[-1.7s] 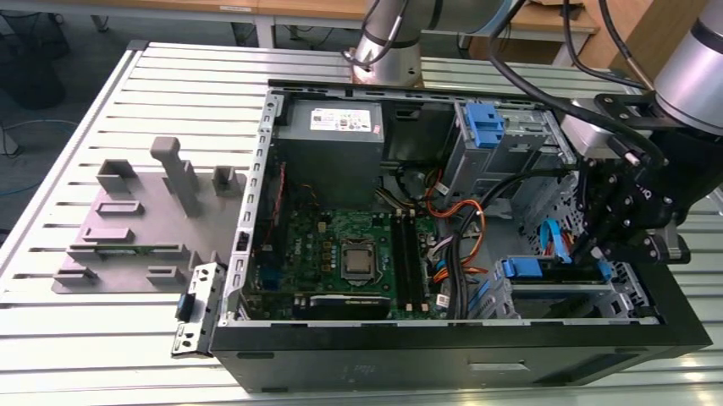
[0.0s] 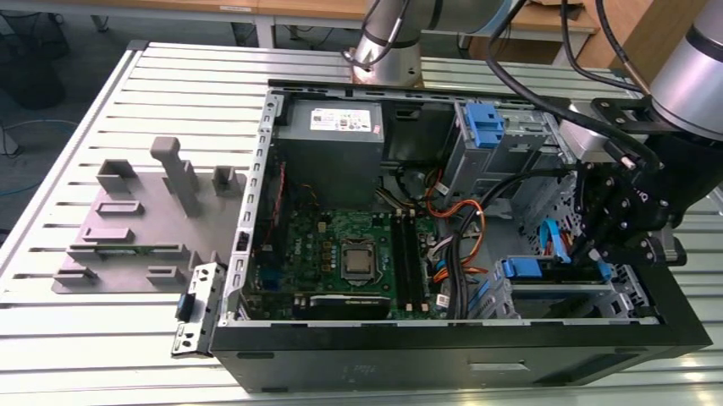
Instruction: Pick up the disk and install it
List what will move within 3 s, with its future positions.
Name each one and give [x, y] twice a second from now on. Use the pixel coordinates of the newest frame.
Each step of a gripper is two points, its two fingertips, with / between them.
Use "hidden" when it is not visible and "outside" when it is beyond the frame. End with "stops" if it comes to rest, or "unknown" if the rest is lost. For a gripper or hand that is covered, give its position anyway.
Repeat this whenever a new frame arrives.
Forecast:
gripper: [581, 259]/[584, 264] [581, 259]/[584, 264] [579, 256]/[585, 267] [581, 254]/[587, 265] [588, 248]/[594, 259] [596, 240]/[603, 251] [595, 237]/[601, 248]

